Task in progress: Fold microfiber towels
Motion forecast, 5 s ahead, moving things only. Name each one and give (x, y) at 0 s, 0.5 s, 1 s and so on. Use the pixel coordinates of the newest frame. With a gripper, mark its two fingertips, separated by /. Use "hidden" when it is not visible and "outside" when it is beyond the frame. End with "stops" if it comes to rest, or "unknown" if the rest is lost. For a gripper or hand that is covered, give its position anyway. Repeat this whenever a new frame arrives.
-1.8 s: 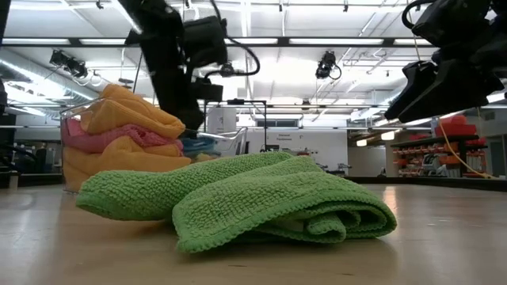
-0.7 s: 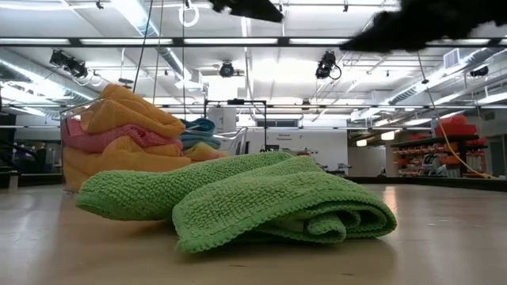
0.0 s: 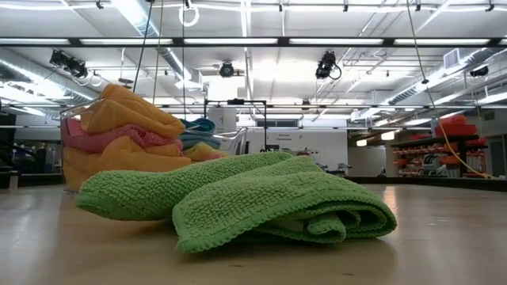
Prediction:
green microfiber towel: (246, 199) (246, 199) (246, 199) (246, 199) (246, 199) (247, 200) (249, 201) (250, 201) (263, 180) (285, 141) (344, 95)
robot's right gripper: outside outside (220, 16)/(214, 24) (187, 39)/(179, 49) (174, 101)/(151, 111) (127, 149)/(103, 152) (131, 158)/(105, 163) (157, 186)/(140, 186) (177, 160)/(176, 160) (243, 7)/(242, 7) outside

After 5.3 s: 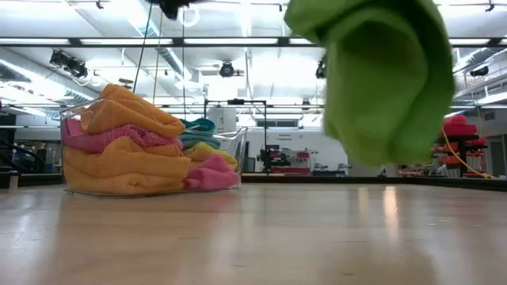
green microfiber towel: (379, 67) (358, 67) (340, 67) (338, 68) (331, 78) (329, 92) (327, 107) (317, 121) (313, 136) (357, 149) (375, 155)
robot's left gripper: outside (252, 32)/(252, 19) (276, 45)/(277, 28) (288, 54)/(290, 38) (290, 51)/(290, 44) (275, 33)/(275, 32) (265, 31)/(265, 30) (265, 52)/(266, 52) (269, 93)/(269, 92) (301, 119)/(301, 117) (318, 101)/(319, 98)
robot's right gripper: outside outside outside outside outside outside outside (314, 38)/(314, 37) (344, 95)/(343, 95) (442, 136)/(439, 136) (452, 130)/(449, 130)

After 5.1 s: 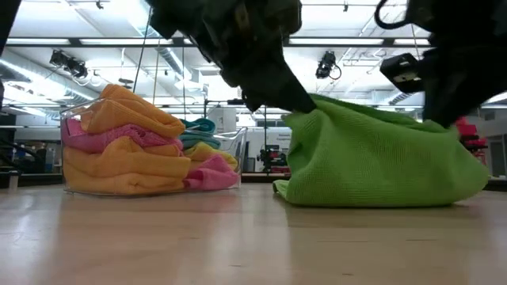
green microfiber towel: (379, 156) (366, 168) (361, 174) (361, 178) (362, 182) (363, 183) stops
clear bin of colorful towels: (151, 150) (151, 150) (151, 150) (157, 151) (162, 151) (162, 151) (162, 151) (160, 151) stops
robot's left gripper: (315, 110)/(316, 107) (299, 138)/(300, 137) (294, 151)/(295, 152) (290, 164)/(291, 165) (293, 149)/(297, 152) (315, 152)/(319, 153) (307, 185)/(312, 187) (316, 148)/(320, 150) (311, 166)/(316, 168) (297, 178)/(301, 182) (305, 157)/(309, 159)
robot's right gripper: (433, 133)/(430, 133) (390, 141)/(389, 140) (383, 152)/(383, 151) (389, 175)/(385, 172) (390, 150)/(379, 143) (384, 127)/(372, 126) (444, 194)/(421, 192) (425, 141)/(405, 144) (378, 166)/(368, 161) (401, 184)/(389, 179) (409, 181)/(396, 177)

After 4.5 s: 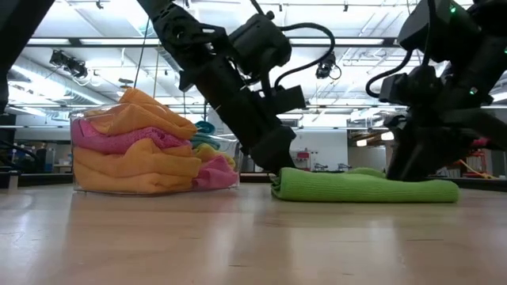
green microfiber towel: (364, 186) (365, 186) (365, 187) (366, 187) (369, 186) (372, 185) (376, 181) (386, 184) (414, 188) stops
robot's left gripper: (297, 178)/(301, 182) (305, 157)/(309, 159) (310, 151)/(313, 154) (307, 154)/(310, 157) (306, 155)/(309, 158) (302, 155)/(309, 157) (325, 142)/(337, 140) (324, 157)/(337, 158) (341, 160)/(348, 157) (321, 184)/(324, 183) (299, 174)/(304, 181)
robot's right gripper: (401, 184)/(389, 179) (409, 181)/(396, 177) (388, 159)/(382, 157) (390, 189)/(388, 189) (392, 190)/(391, 190) (394, 181)/(394, 181) (389, 156)/(388, 156) (403, 152)/(402, 152) (484, 169)/(482, 169) outside (439, 153)/(420, 149)

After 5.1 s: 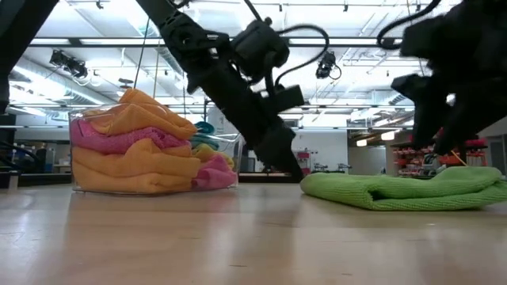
green microfiber towel: (410, 190) (410, 190) (408, 190) (391, 181) (369, 149) (368, 152) (367, 155) (365, 163) (416, 153) (447, 159) (453, 161)
robot's left gripper: (297, 171)/(303, 177) (304, 149)/(308, 154) (306, 149)/(311, 152) (313, 150)/(317, 151) (321, 142)/(328, 143) (324, 137)/(333, 137) (329, 135)/(349, 136) (302, 147)/(315, 155) (314, 145)/(323, 150) (363, 153)/(374, 157) (378, 175)/(386, 178)
robot's right gripper: (439, 154)/(418, 150) outside/(465, 146) (505, 210)/(458, 179) (447, 172)/(445, 170) (393, 105)/(392, 104) (385, 114)/(384, 114) (383, 118)/(382, 118) (379, 139)/(379, 139) (441, 115)/(440, 115) outside outside

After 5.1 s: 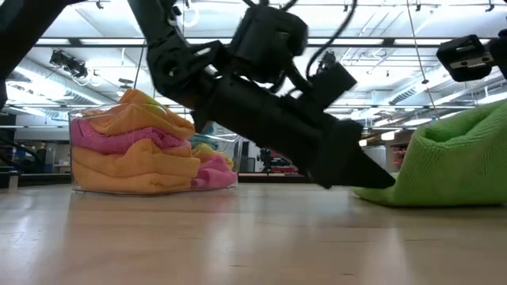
green microfiber towel: (453, 162) (446, 167) (439, 173) (432, 178) (432, 179) (432, 180) (430, 180) stops
robot's left gripper: (385, 177)/(394, 181) (385, 195)/(392, 200) (383, 198)/(391, 203) (383, 199)/(390, 204) (383, 198)/(391, 203) (383, 198)/(391, 202) (370, 175)/(376, 179) (362, 151)/(364, 163) (367, 152)/(369, 188) (364, 171)/(360, 202) (361, 180)/(361, 191)
robot's right gripper: outside (474, 123)/(473, 123) (435, 140)/(434, 140) (418, 161)/(418, 160) (423, 118)/(410, 118) (404, 158)/(393, 156) (398, 178)/(393, 175) (396, 179)/(393, 176) (397, 180)/(393, 177) (397, 179)/(393, 177) (392, 150)/(386, 148)

